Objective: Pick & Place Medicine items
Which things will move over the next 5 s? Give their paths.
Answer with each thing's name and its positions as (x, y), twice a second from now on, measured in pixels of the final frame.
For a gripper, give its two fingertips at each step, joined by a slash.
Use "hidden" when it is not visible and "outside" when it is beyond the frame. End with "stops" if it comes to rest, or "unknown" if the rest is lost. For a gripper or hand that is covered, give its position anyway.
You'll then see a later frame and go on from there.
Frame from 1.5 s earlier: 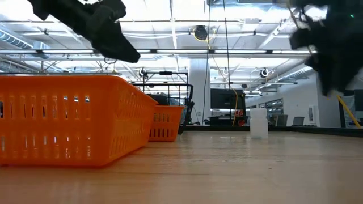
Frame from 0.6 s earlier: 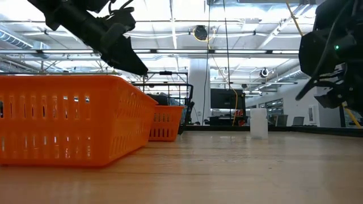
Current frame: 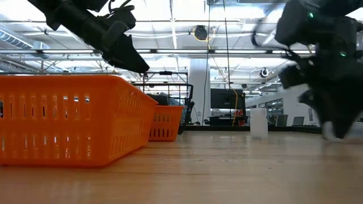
clear pill bottle with white cap: (345, 131) (305, 124) (266, 117) (256, 118) (254, 120) (253, 122) stops
robot's right gripper: (333, 130)/(325, 131) (250, 79)/(243, 84) (249, 95)/(242, 99) (251, 101)/(242, 105) (252, 104)/(243, 107) (253, 104)/(242, 108) (257, 81)/(245, 86) (280, 114)/(277, 113) (276, 131)/(273, 130) (263, 139)/(262, 135) (254, 127)/(253, 125)

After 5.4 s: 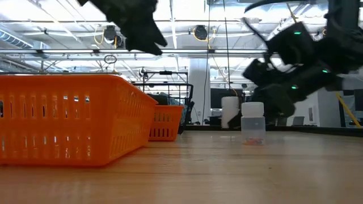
large orange plastic basket: (69, 119) (69, 119) (69, 119) (69, 119) (69, 119) (69, 119) (69, 119) (71, 118) (86, 119) (94, 120) (94, 120)
white medicine bottle: (230, 112) (215, 101) (204, 93) (204, 91) (191, 77) (152, 36) (117, 61) hidden (131, 122) (134, 124) (134, 124)
clear pill bottle with white cap: (253, 124) (248, 124) (244, 124) stops
robot's left gripper: (163, 55)/(167, 46) (196, 73)/(198, 71) (205, 80)/(208, 76) (206, 84)/(209, 81) (200, 79)/(202, 77) (160, 33)/(155, 25) (131, 56)/(121, 45) (138, 105)/(133, 100) (147, 108)/(141, 102) (153, 86)/(148, 75) (143, 40)/(143, 27)
robot's right gripper: (230, 122)/(229, 121) (208, 110)/(208, 108) (206, 102)/(206, 101) (206, 101)/(206, 100) (206, 101)/(205, 99) (214, 91)/(214, 91) (219, 79)/(218, 80) (217, 74)/(216, 76) (217, 74)/(216, 76) (238, 76)/(237, 79) (278, 104)/(273, 109)

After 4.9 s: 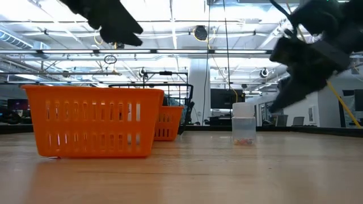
robot's left gripper: (145, 43)/(144, 31) (146, 34)/(148, 20) (148, 42)/(151, 29) (148, 42)/(151, 29) (152, 35)/(157, 19) stops
robot's right gripper: (274, 102)/(270, 106) (279, 116)/(271, 122) outside/(340, 142) outside outside outside outside outside outside outside outside/(311, 132)

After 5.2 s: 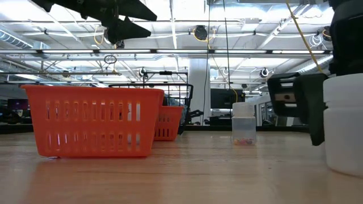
clear pill bottle with white cap: (244, 124) (244, 124) (244, 124) (236, 124) (231, 124) stops
white medicine bottle: (352, 125) (356, 125) (339, 108) (274, 87) (228, 72) (208, 68) (208, 68) (186, 57) (165, 46) (119, 66) (113, 100)
robot's left gripper: (153, 33)/(158, 17) (153, 33)/(157, 18) (153, 33)/(157, 17) (156, 29)/(160, 7) (187, 34)/(189, 20) (211, 54)/(216, 46) (209, 64)/(215, 58) (210, 63)/(212, 60) (179, 40)/(180, 36) (120, 57)/(114, 50) (121, 81)/(116, 76)
robot's right gripper: outside/(305, 130) outside/(296, 145) (334, 133)/(293, 128) (278, 129)/(255, 126) (214, 78)/(211, 79) (208, 79)/(207, 80) (208, 78)/(207, 79) (208, 78)/(207, 79) (216, 71)/(214, 73) (217, 64)/(215, 66) (215, 60)/(214, 63)

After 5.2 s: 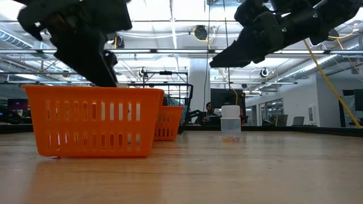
clear pill bottle with white cap: (231, 124) (231, 124) (231, 124) (231, 124) (231, 124) (231, 124) (231, 124) (230, 123) (224, 117) (212, 99) (207, 84)
white medicine bottle: (113, 111) (113, 123) stops
robot's left gripper: (123, 96)/(118, 93) (122, 109)/(118, 107) (124, 109)/(118, 107) (133, 53)/(127, 40) (120, 55)/(122, 49) (121, 58)/(124, 52) (123, 55)/(127, 48) (124, 53)/(128, 46) (130, 35)/(133, 23) (163, 31)/(163, 17) (208, 63)/(210, 55)
robot's right gripper: (215, 61)/(214, 64) (216, 61)/(214, 64) (216, 62)/(215, 65) (222, 73)/(220, 74) (259, 101)/(257, 102) (257, 116)/(255, 117) (242, 140)/(238, 138) (235, 139)/(232, 137) (223, 124)/(221, 123) (213, 113)/(212, 114) (210, 96)/(208, 98)

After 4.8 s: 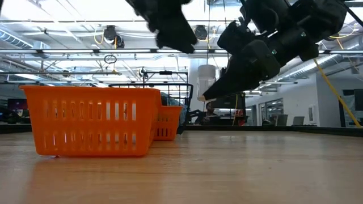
clear pill bottle with white cap: (207, 83) (207, 84) (207, 84) (207, 83) (187, 60) (145, 53) (119, 98) (118, 118) stops
robot's left gripper: (195, 52)/(196, 42) (209, 78)/(212, 72) (211, 81)/(214, 75) (212, 80)/(214, 76) (195, 58)/(195, 53) (148, 36)/(140, 25) (132, 93)/(125, 88) (134, 105)/(125, 100) (131, 82)/(106, 48) outside outside
robot's right gripper: (208, 94)/(207, 96) (209, 95)/(207, 97) (209, 96)/(208, 97) (209, 96)/(208, 97) (224, 98)/(220, 100) (223, 84)/(219, 88) (220, 73)/(216, 78) stops

